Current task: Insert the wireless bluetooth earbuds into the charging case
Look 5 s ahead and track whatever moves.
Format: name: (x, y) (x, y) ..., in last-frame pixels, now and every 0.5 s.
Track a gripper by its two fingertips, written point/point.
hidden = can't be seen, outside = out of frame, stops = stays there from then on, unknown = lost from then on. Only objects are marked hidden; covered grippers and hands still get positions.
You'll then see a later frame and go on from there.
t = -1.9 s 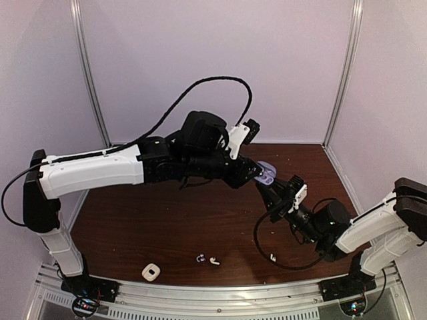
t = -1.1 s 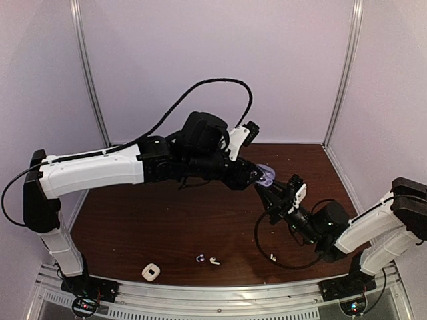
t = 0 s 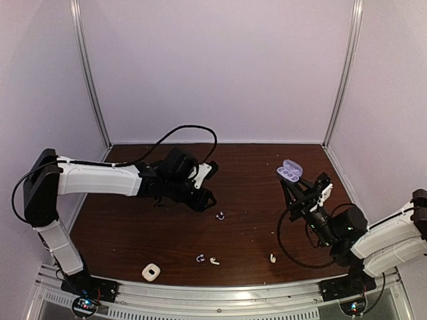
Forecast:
purple charging case: (290, 171) (299, 168) (300, 169) (300, 169) (298, 170) (299, 170) (299, 169) (298, 169) (298, 170) (293, 173) (289, 176)
purple clip earbud: (220, 216) (220, 216) (221, 215) (221, 210) (220, 205) (220, 204) (220, 204) (221, 204) (221, 205) hidden hidden
robot's left gripper: (208, 199)/(216, 204) (213, 211)/(219, 214) (212, 216)/(219, 219) (215, 208)/(219, 211) (208, 199)/(216, 203) (213, 200)/(219, 202) (216, 199)/(221, 201) (218, 201)/(222, 202) (221, 199)/(225, 201) (222, 203)/(226, 205) (222, 205)/(224, 206)
robot's right gripper: (283, 179)/(289, 175) (292, 177)/(298, 173) stops

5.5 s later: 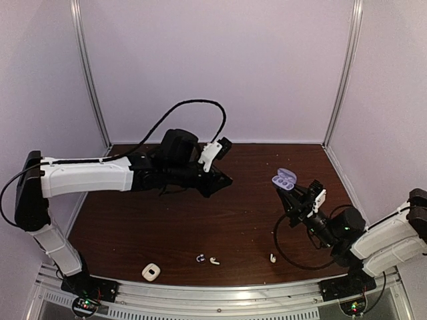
purple charging case: (284, 179) (271, 182) (258, 185) (256, 186) (255, 186) (254, 187) (253, 189) stops
robot's left gripper: (229, 181)/(231, 183) (248, 180)/(249, 182) (254, 189)/(256, 191) (257, 190)/(258, 191) (259, 190)/(260, 192) (256, 192)/(258, 195) (254, 194)/(257, 197) (257, 195)/(259, 197) (256, 197)/(259, 200) (256, 194)/(261, 200) (256, 193)/(262, 200)
robot's right gripper: (279, 188)/(285, 183) (258, 199)/(264, 192) (253, 194)/(259, 188) (251, 195)/(257, 188) (250, 195)/(256, 189) (250, 196)/(256, 190) (248, 200)/(254, 193) stops

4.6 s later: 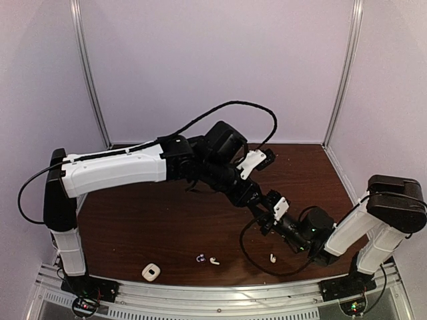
purple charging case: (250, 192) (251, 191) (253, 189) (254, 189) (266, 190) (272, 192) (273, 191) (273, 192) (271, 193) (263, 198) (250, 202)
purple clip earbud: hidden hidden hidden (211, 243) (201, 242) (196, 243) (196, 243) (196, 243) (197, 239) (209, 214) (230, 181)
robot's left gripper: (256, 194)/(262, 200) (254, 192)/(261, 199) (251, 187)/(260, 196) (249, 170)/(259, 179) (203, 198)/(210, 205) (187, 227)/(192, 233) (192, 234)/(196, 239) (194, 237)/(197, 242) (196, 238)/(198, 240) (209, 204)/(211, 206) (230, 179)/(231, 181)
robot's right gripper: (246, 201)/(251, 195) (246, 201)/(252, 195) (247, 199)/(253, 193) (247, 199)/(252, 193) (262, 199)/(268, 194) (269, 199)/(275, 193) (268, 200)/(274, 194) (268, 201)/(273, 195) (268, 201)/(273, 195) (260, 213)/(264, 206) (246, 211)/(250, 203)

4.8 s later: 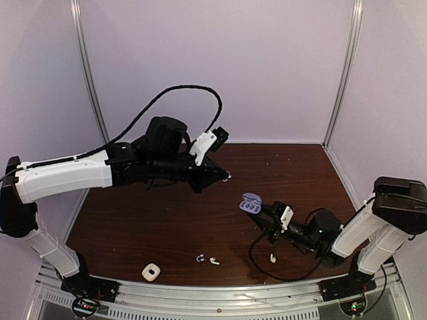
purple charging case: (251, 203) (247, 200) (247, 199) (248, 198) (248, 197) (248, 196) (248, 196) (248, 196) (247, 196) (249, 194) (257, 188)
purple clip earbud: (227, 177) (237, 192) (239, 197) (242, 197) (242, 197) (243, 197) (243, 197) (242, 197) (241, 196) (243, 194) (249, 189)
robot's left gripper: (225, 174)/(226, 176) (234, 187)/(236, 189) (237, 194)/(238, 195) (239, 195)/(240, 197) (237, 195)/(239, 197) (239, 194)/(242, 197) (236, 192)/(241, 197) (235, 190)/(241, 196) (233, 187)/(241, 195) (230, 182)/(237, 189) (215, 184)/(218, 199)
robot's right gripper: (248, 213)/(252, 205) (244, 209)/(249, 201) (244, 208)/(249, 200) (244, 207)/(249, 200) (244, 207)/(249, 199) (245, 205)/(250, 198) (244, 205)/(250, 198) (244, 205)/(249, 198) (244, 205)/(249, 198) (244, 205)/(249, 198) (253, 197)/(258, 189)

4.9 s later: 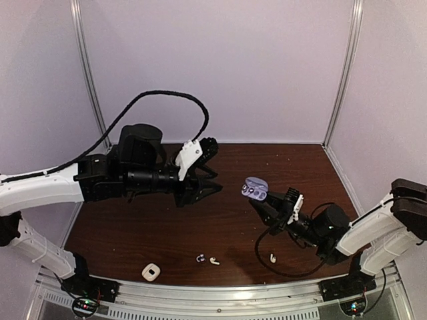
purple charging case: (255, 189) (262, 186) (261, 190) (258, 196) (257, 198) (256, 199) (255, 201) (254, 203) (253, 205) stops
purple clip earbud: (248, 189) (254, 187) (253, 192) (249, 197) (250, 200) (249, 202) (249, 204) (248, 206) (248, 208) stops
robot's left gripper: (217, 176)/(222, 188) (226, 193)/(226, 218) (237, 184)/(236, 210) (243, 188)/(242, 208) (249, 197)/(247, 213) (248, 201)/(246, 212) (247, 203)/(245, 216) (247, 202)/(245, 211) (247, 208)/(246, 214) (246, 214)/(245, 218) (244, 208)/(241, 221)
robot's right gripper: (250, 199)/(255, 192) (262, 194)/(265, 185) (257, 203)/(259, 194) (254, 208)/(256, 198) (253, 210)/(255, 201) (252, 213)/(254, 203) (251, 214)/(253, 204) (250, 215)/(252, 206) (249, 218)/(251, 208) (250, 220)/(252, 210) (250, 221)/(252, 211)

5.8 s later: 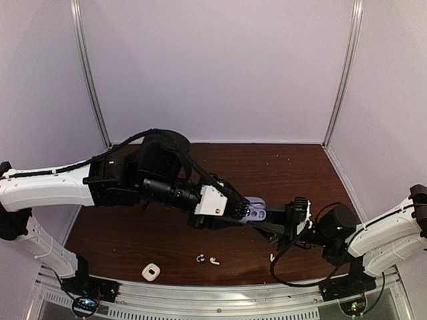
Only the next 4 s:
robot's left gripper: (248, 203)/(242, 225) (247, 211)/(241, 229) (245, 214)/(241, 226) (245, 217)/(242, 224) (245, 217)/(242, 225) (242, 201)/(238, 218) (239, 206)/(237, 213) stops
robot's right gripper: (248, 222)/(249, 212) (246, 223)/(247, 213) (245, 224)/(246, 214) (244, 227)/(245, 217) (243, 229)/(244, 219) (244, 226)/(245, 216) stops

